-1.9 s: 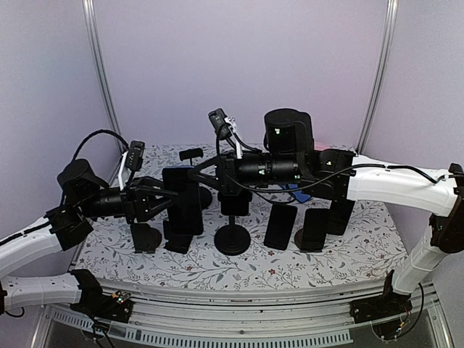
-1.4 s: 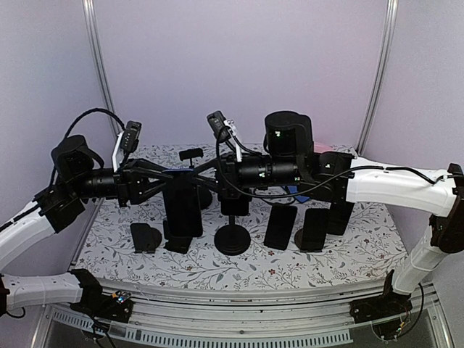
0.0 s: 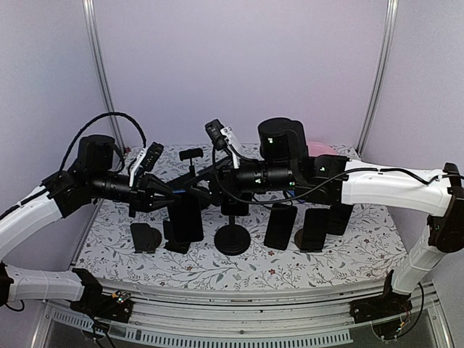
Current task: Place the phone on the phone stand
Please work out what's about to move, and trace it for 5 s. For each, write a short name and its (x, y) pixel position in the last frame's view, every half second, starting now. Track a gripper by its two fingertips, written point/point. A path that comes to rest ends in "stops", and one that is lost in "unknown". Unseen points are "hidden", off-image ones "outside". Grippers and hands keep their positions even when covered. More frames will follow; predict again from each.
black phone with blue rim: (185, 216) (181, 217) (178, 218) (178, 220) stops
robot's left gripper: (180, 197)/(180, 199) (178, 201)/(178, 202) (174, 201)/(174, 203) (178, 202)/(178, 203) (176, 205)/(176, 206) (177, 207)/(177, 207) (177, 206)/(177, 207) (177, 202)/(178, 206) (176, 195)/(178, 209) (174, 179)/(179, 192) (164, 162)/(174, 168)
robot's right gripper: (185, 188)/(199, 176) (212, 164)/(229, 152) (236, 168)/(251, 155) (238, 171)/(253, 158) (236, 173)/(251, 160) (236, 173)/(251, 161) (236, 173)/(251, 161) (236, 174)/(250, 161) (236, 175)/(251, 162) (237, 172)/(257, 160) (268, 143)/(289, 141)

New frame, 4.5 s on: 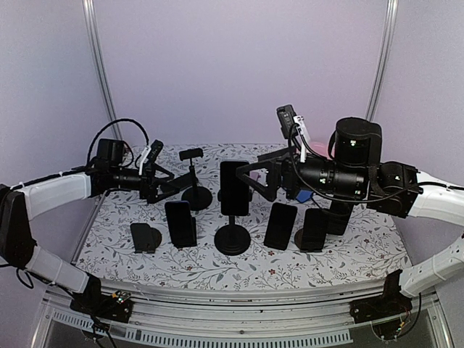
bright blue phone: (294, 188) (294, 188) (294, 188) (294, 188) (294, 188) (294, 188) (292, 189) (285, 191) stops
robot's left gripper: (174, 177)/(179, 190) (163, 162)/(173, 167) (145, 172)/(162, 165) (135, 172)/(152, 168) (130, 165)/(145, 162) (117, 148)/(134, 149) (115, 148)/(133, 149) (117, 149)/(135, 150) (118, 150)/(136, 151) (124, 153)/(140, 152) (141, 164)/(154, 161)
robot's right gripper: (237, 171)/(258, 160) (270, 142)/(291, 140) (289, 143)/(311, 146) (297, 150)/(319, 154) (290, 169)/(311, 169) (289, 190)/(309, 187) (283, 191)/(302, 187) (279, 191)/(298, 187) (280, 193)/(299, 188) (276, 194)/(292, 190) (276, 193)/(291, 190)

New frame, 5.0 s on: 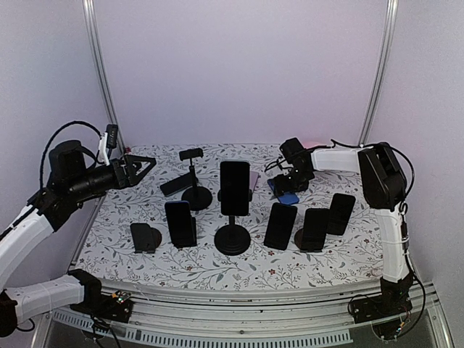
bright blue phone: (283, 191) (281, 191) (281, 182) (280, 165) (277, 145) (266, 136) (259, 130) (258, 130) (258, 130) (230, 113) (197, 123)
robot's left gripper: (142, 164)/(155, 162) (134, 161)/(150, 157) (145, 166)/(160, 163) (156, 165)/(170, 161) (175, 134)/(187, 126) (217, 122)/(228, 116) (236, 127)/(245, 123) (248, 127)/(250, 125) (254, 124)/(255, 123) (226, 99)/(227, 98) (185, 117)/(186, 116)
robot's right gripper: (276, 193)/(291, 190) (275, 192)/(291, 190) (274, 183)/(290, 181) (273, 167)/(290, 165) (269, 146)/(287, 144) (256, 133)/(276, 130) (250, 135)/(270, 130) (247, 137)/(267, 130) (250, 131)/(276, 124) (254, 125)/(283, 117) (224, 148)/(261, 127)

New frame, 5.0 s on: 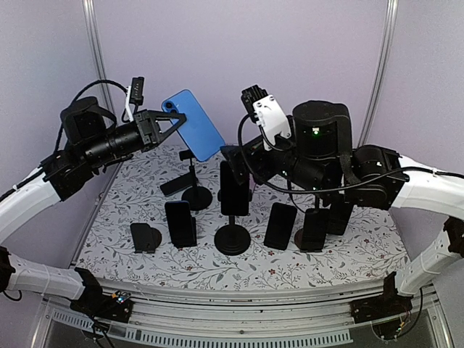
bright blue phone: (194, 125) (194, 134) (194, 132) (194, 130) (195, 125) (198, 119) (202, 119) (206, 129) (202, 130) (186, 142) (186, 144)
robot's left gripper: (183, 118)/(184, 117) (183, 130)/(184, 128) (184, 129)/(185, 128) (184, 130)/(185, 128) (180, 124)/(181, 122) (178, 124)/(180, 113) (166, 114)/(173, 95) (149, 108)/(156, 98) (159, 133)/(163, 125) (159, 140)/(170, 128) (162, 140)/(174, 127)
robot's right gripper: (221, 149)/(259, 127) (187, 172)/(222, 140) (195, 153)/(226, 123) (204, 147)/(218, 130) (207, 137)/(211, 132) (209, 132)/(212, 128) (211, 126)/(213, 124) (229, 131)/(230, 130) (211, 146)/(213, 145) (190, 158)/(192, 157) (190, 158)/(192, 156)

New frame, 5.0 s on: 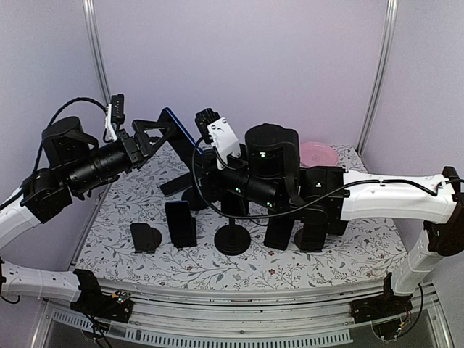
bright blue phone: (186, 144) (185, 148) (184, 151) (184, 154) (163, 171) (142, 188) (139, 208) (139, 219) (140, 223) (141, 226) (142, 227)
robot's left gripper: (162, 140)/(174, 127) (167, 138)/(180, 122) (168, 133)/(178, 119) (166, 139)/(178, 126) (132, 146)/(146, 134) (118, 174)/(137, 165) (118, 194)/(140, 190) (122, 206)/(144, 204) (125, 207)/(147, 207) (126, 214)/(148, 213) (128, 213)/(150, 212)
robot's right gripper: (191, 158)/(193, 156) (191, 161)/(193, 160) (190, 160)/(192, 159) (172, 166)/(205, 144) (206, 153)/(243, 137) (256, 145)/(290, 137) (270, 152)/(302, 146) (275, 150)/(307, 144) (277, 151)/(308, 146) (279, 154)/(309, 149) (279, 155)/(310, 149)

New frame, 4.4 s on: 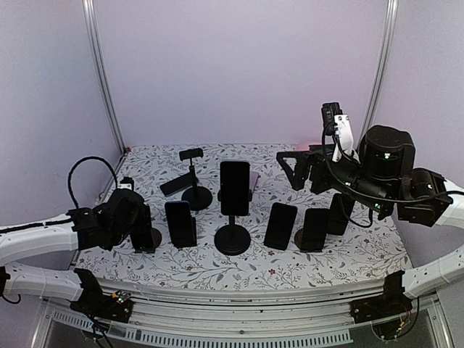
robot's left gripper: (126, 212)/(148, 212) (127, 214)/(149, 212) (127, 213)/(149, 212) (128, 215)/(150, 214) (128, 215)/(150, 214) (128, 215)/(150, 214) (127, 213)/(152, 212) (125, 211)/(152, 208) (126, 200)/(153, 196) (130, 185)/(157, 182) (123, 180)/(148, 178)
robot's right gripper: (278, 154)/(309, 149) (279, 155)/(310, 149) (279, 156)/(310, 150) (279, 157)/(309, 151) (278, 157)/(308, 151) (276, 158)/(306, 152) (276, 158)/(306, 151) (274, 159)/(305, 153) (272, 161)/(303, 154) (301, 171)/(330, 167) (354, 173)/(377, 176)

